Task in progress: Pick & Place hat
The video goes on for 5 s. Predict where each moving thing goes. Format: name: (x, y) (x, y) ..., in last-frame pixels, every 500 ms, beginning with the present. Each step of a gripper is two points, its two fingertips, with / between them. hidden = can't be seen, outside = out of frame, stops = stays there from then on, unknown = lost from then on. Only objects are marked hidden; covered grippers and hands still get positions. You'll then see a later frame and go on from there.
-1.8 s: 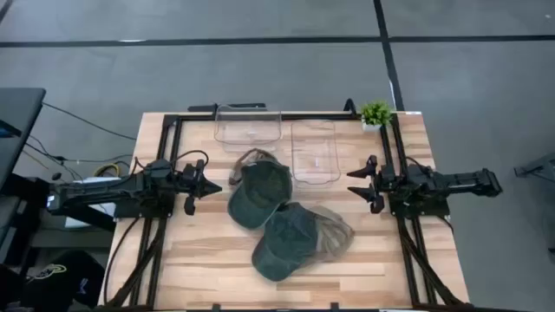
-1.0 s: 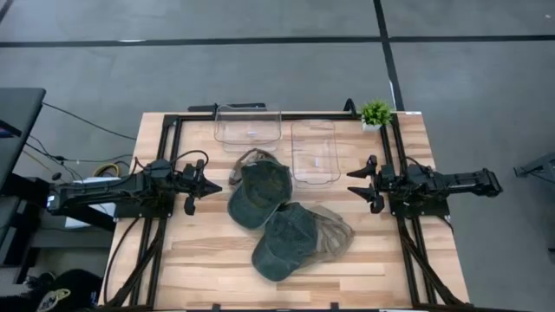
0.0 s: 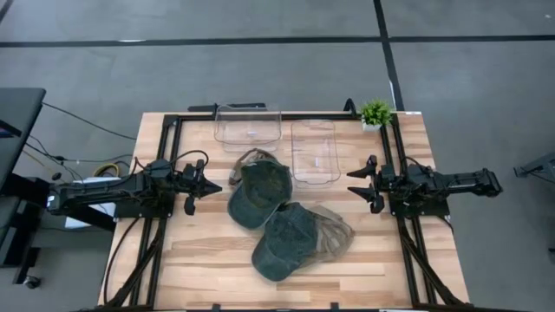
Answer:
robot's left gripper: (222, 190)/(222, 190) (222, 190)/(222, 190) (217, 181)/(217, 181) (217, 181)/(217, 181) (224, 172)/(224, 172) (245, 173)/(245, 173) (245, 193)/(245, 196) (245, 203)/(243, 209) (244, 212)/(242, 218) stops
robot's right gripper: (347, 188)/(346, 176) (347, 188)/(346, 176) (353, 181)/(352, 168) (368, 164)/(366, 151) (363, 161)/(364, 149) (336, 177)/(338, 164) (320, 199)/(321, 185) (319, 218)/(319, 204) (333, 226)/(336, 214) (326, 232)/(329, 220) (299, 236)/(302, 222)

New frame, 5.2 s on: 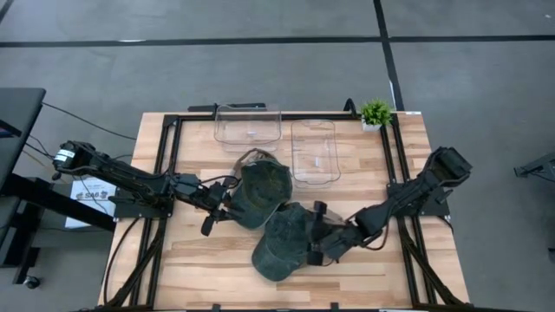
dark green baseball cap: (285, 241) (285, 241) (285, 241) (285, 241) (283, 243) (276, 253) (267, 258) (266, 250) (283, 235) (300, 221) (300, 229)
robot's left gripper: (244, 213)/(242, 218) (241, 220)/(239, 226) (241, 220)/(239, 226) (241, 220)/(239, 226) (241, 220)/(239, 226) (242, 220)/(239, 226) (242, 220)/(239, 226) (242, 220)/(239, 226) (242, 220)/(239, 226) (248, 209)/(245, 217) (269, 204)/(264, 218)
robot's right gripper: (292, 237)/(294, 223) (291, 232)/(293, 218) (293, 229)/(295, 215) (294, 226)/(294, 219) (289, 228)/(289, 228) (285, 244)/(285, 244) (268, 257)/(268, 257) (255, 260)/(255, 260) (262, 240)/(262, 240) (299, 225)/(299, 225) (301, 230)/(301, 230)

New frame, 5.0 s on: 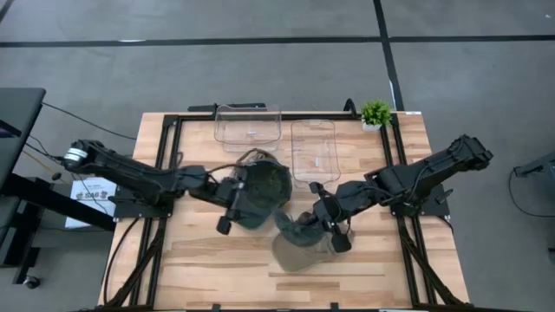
dark green baseball cap: (300, 229) (304, 237) (304, 233) (301, 231) (294, 233) (292, 229) (290, 230) (285, 228) (288, 223) (281, 231) (280, 228)
robot's left gripper: (269, 204)/(264, 218) (289, 214)/(284, 227) (295, 216)/(290, 229) (292, 223)/(292, 224) (288, 222)/(288, 222) (288, 220)/(288, 221) (288, 220)/(288, 221) (276, 213)/(276, 213) (280, 218)/(280, 218) stops
robot's right gripper: (301, 230)/(301, 230) (303, 231)/(303, 231) (303, 230)/(303, 230) (301, 227)/(301, 227) (302, 226)/(300, 219) (300, 228)/(297, 215) (306, 226)/(303, 214) (306, 227)/(303, 213) (297, 214)/(294, 199) (308, 234)/(305, 218) (299, 220)/(296, 202)

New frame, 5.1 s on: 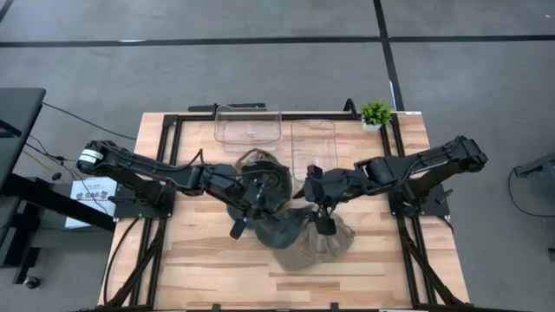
dark green baseball cap: (280, 227) (280, 225) (283, 221) (286, 216) (292, 197) (301, 168) (310, 140) (312, 133) stops
robot's left gripper: (278, 220)/(278, 220) (279, 218)/(278, 219) (279, 217)/(279, 218) (279, 213)/(276, 220) (251, 195)/(245, 206) (246, 198)/(240, 209) (249, 186)/(245, 198) (251, 167)/(250, 178) (252, 158)/(251, 169) (252, 168)/(251, 179) (245, 194)/(245, 203)
robot's right gripper: (296, 218)/(293, 200) (291, 222)/(286, 204) (286, 217)/(285, 213) (291, 213)/(291, 213) (302, 180)/(302, 180) (316, 119)/(316, 119) (314, 108)/(314, 108) (310, 114)/(310, 114) (313, 118)/(312, 112) (317, 113)/(316, 100) (307, 146)/(308, 130)

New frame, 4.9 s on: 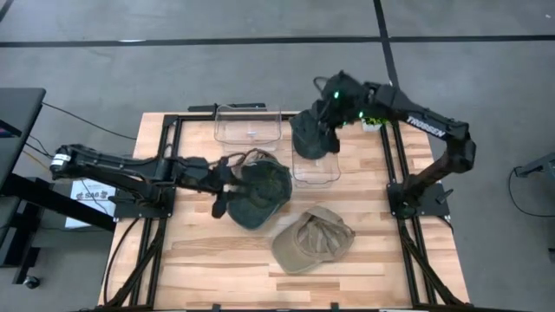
robot's left gripper: (247, 188)/(247, 197) (241, 216)/(238, 225) (240, 217)/(238, 227) (241, 204)/(241, 214) (238, 204)/(238, 214) (235, 204)/(236, 214) (229, 188)/(232, 196) (229, 190)/(232, 197) (227, 193)/(230, 200) (230, 198)/(233, 205) (232, 199)/(234, 205)
robot's right gripper: (308, 137)/(308, 122) (305, 181)/(308, 165) (302, 221)/(306, 204) (283, 244)/(289, 228) (270, 226)/(280, 214) (269, 227)/(279, 214) stops

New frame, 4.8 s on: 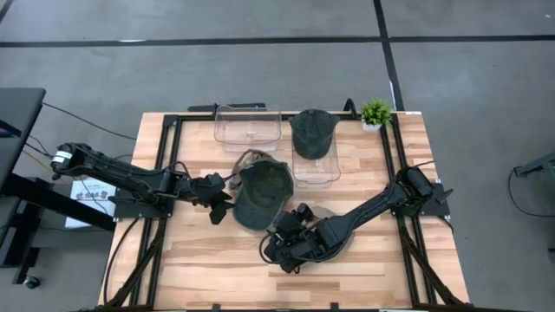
dark green baseball cap: (263, 194) (263, 194) (264, 193) (265, 192) (265, 194) (268, 198) (270, 202) (266, 208) (263, 214) (263, 212) (263, 209)
robot's left gripper: (231, 199)/(234, 205) (233, 201)/(235, 208) (233, 200)/(236, 206) (236, 203)/(239, 209) (239, 203)/(242, 209) (241, 202)/(242, 203) (241, 200)/(241, 200) (236, 200)/(236, 201) (232, 210)/(232, 211) (231, 211)/(231, 212) (234, 200)/(234, 201)
robot's right gripper: (268, 231)/(278, 218) (268, 231)/(278, 218) (268, 231)/(277, 218) (268, 231)/(277, 218) (268, 231)/(277, 218) (267, 231)/(277, 218) (253, 239)/(261, 224) (257, 220)/(270, 203) (274, 168)/(292, 155) (273, 155)/(287, 143) (271, 166)/(284, 156)

